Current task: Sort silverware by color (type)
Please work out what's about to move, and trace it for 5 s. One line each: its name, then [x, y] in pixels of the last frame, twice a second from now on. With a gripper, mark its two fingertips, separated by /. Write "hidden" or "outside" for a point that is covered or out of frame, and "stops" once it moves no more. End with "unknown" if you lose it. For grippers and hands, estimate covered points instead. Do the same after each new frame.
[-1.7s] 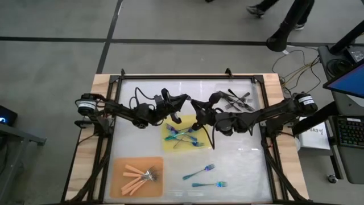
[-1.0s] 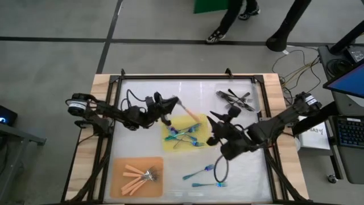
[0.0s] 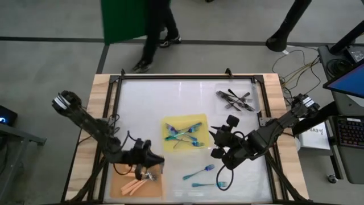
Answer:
wooden-handled fork: [163, 182] [153, 175] [144, 170] [143, 173] [142, 175] [142, 180] hidden hidden hidden hidden [145, 181]
robot's left gripper: [165, 160]/[165, 160] [149, 149]/[149, 149] [144, 162]/[144, 162] [140, 167]/[140, 167] [129, 163]/[129, 163] [139, 167]/[139, 167] [142, 177]/[142, 177] [143, 177]/[143, 179] [155, 186]/[155, 191] [175, 191]/[175, 196] [174, 192]/[173, 198]
robot's right gripper: [210, 130]/[211, 127] [210, 131]/[211, 128] [211, 131]/[212, 128] [213, 133]/[214, 130] [213, 133]/[214, 130] [213, 133]/[214, 130] [213, 134]/[214, 131] [213, 137]/[214, 134] [215, 147]/[216, 144] [209, 166]/[208, 163] [202, 170]/[201, 168]

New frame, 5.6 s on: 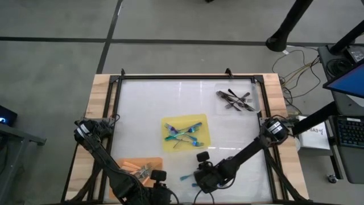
iridescent blue fork: [197, 173] [196, 171] [196, 171] [186, 151] [186, 141] [185, 134] stops
robot's left gripper: [172, 195]/[171, 200] [172, 195]/[172, 201] [170, 198]/[169, 204] [167, 200]/outside [166, 201]/outside [169, 195]/[168, 200] [187, 187]/[186, 192] [199, 179]/[198, 183] [208, 182]/[207, 186] [211, 180]/[210, 185] [211, 181]/[210, 185]
robot's right gripper: [198, 171]/[197, 168] [198, 170]/[197, 170] [197, 170]/[197, 170] [188, 152]/[188, 152] [185, 136]/[185, 135] [196, 143]/[196, 141] [212, 171]/[212, 168] [215, 176]/[215, 173] stops

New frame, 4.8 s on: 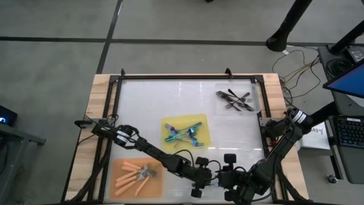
iridescent blue fork: [210, 184] [209, 184] [209, 183] [209, 182] [203, 171] [196, 159] [191, 151] [186, 143] [183, 138] stops
robot's left gripper: [211, 180]/[210, 185] [211, 181]/[210, 185] [205, 181]/[205, 181] [205, 183]/[205, 183] [199, 171]/[199, 171] [196, 164]/[196, 164] [187, 137]/[187, 137] [183, 126]/[183, 126] [184, 136]/[184, 138] [186, 125]/[187, 128] [171, 111]/[172, 114]
robot's right gripper: [216, 175]/[216, 172] [216, 174]/[216, 172] [216, 174]/[216, 172] [217, 175]/[217, 172] [219, 175]/[219, 172] [222, 164]/[222, 161] [223, 148]/[224, 146] [226, 143]/[226, 140] [226, 143]/[226, 140] [222, 130]/[222, 128] [212, 117]/[213, 115]

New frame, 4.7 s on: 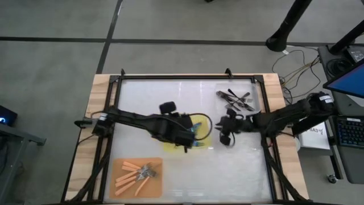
robot's left gripper: [180, 117]/[181, 120] [162, 112]/[164, 115] [145, 121]/[147, 123] [144, 122]/[147, 124] [145, 122]/[147, 125] [145, 122]/[148, 124] [154, 124]/[156, 126] [185, 144]/[187, 147] [197, 143]/[200, 145] [195, 129]/[198, 131] [178, 114]/[181, 115]
robot's right gripper: [215, 128]/[216, 126] [214, 113]/[215, 112] [220, 102]/[221, 101] [226, 100]/[227, 99] [232, 99]/[233, 97] stops

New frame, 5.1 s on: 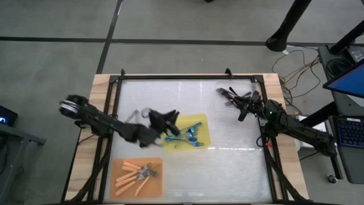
robot's left gripper: [177, 111]/[179, 112] [154, 98]/[155, 100] [138, 95]/[139, 97] [129, 87]/[130, 88] [126, 87]/[128, 88] stops

